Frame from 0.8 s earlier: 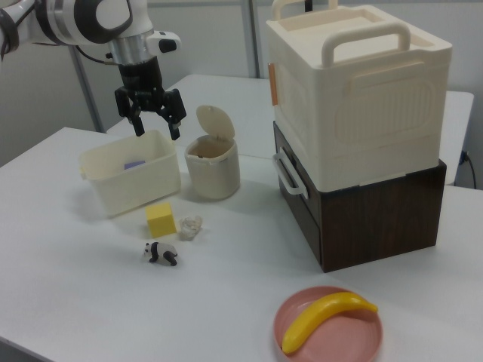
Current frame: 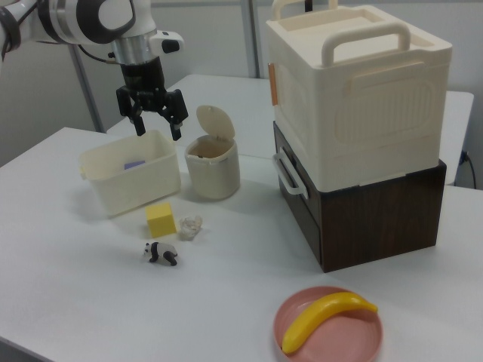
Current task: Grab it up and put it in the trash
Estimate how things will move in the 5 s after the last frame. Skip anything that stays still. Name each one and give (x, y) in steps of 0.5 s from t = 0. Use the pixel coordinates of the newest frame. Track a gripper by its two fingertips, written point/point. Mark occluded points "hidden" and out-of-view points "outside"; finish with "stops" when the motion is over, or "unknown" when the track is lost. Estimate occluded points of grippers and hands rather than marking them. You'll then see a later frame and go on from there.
crumpled white paper ball: (190, 227) (190, 227) (190, 227) (190, 227) (190, 227) (190, 226) (190, 225) (193, 189) (198, 142) hidden hidden
gripper: (178, 139)/(146, 136) (178, 144)/(144, 142) (180, 151)/(146, 148) (190, 174)/(157, 171) (203, 206)/(176, 206) (201, 223)/(185, 223) (194, 227)/(188, 227) (192, 182)/(191, 182) (196, 144)/(195, 144) (207, 143)/(198, 140) (212, 138)/(186, 133)

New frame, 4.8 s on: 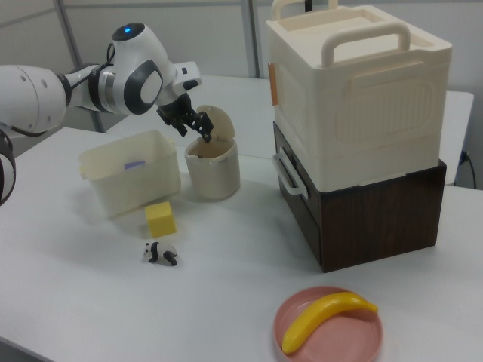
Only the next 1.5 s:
gripper: (210, 141)/(188, 136) (206, 138)/(180, 133) (177, 141)/(146, 138) (165, 147)/(133, 144)

